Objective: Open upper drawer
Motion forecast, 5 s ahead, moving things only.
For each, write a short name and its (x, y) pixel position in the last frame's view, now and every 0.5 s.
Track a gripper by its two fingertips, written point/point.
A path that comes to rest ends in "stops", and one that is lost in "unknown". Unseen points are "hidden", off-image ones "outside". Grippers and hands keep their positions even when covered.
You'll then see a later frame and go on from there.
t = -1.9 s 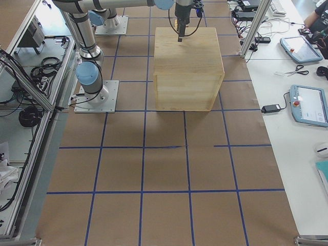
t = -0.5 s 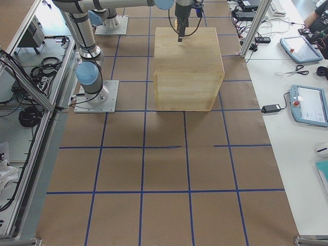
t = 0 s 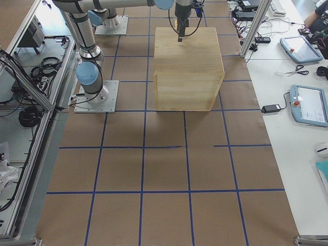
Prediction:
right gripper: (184, 33)/(184, 38) (185, 33)/(185, 37) (185, 33)/(185, 37) (185, 33)/(185, 36) (185, 31)/(185, 34) (185, 30)/(185, 32) (185, 28)/(185, 30) (185, 26)/(185, 28) stops

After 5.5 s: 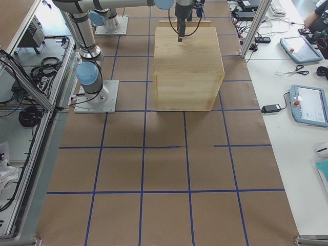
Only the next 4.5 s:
light wooden drawer: (186, 39) (185, 38) (185, 37) (185, 35) (185, 34) (185, 33) stops
right gripper: (185, 24)/(185, 26) (185, 23)/(185, 25) (185, 22)/(185, 24) (185, 21)/(185, 23) (185, 19)/(185, 22) (185, 18)/(185, 21) (184, 17)/(184, 20) (184, 17)/(184, 19) outside outside

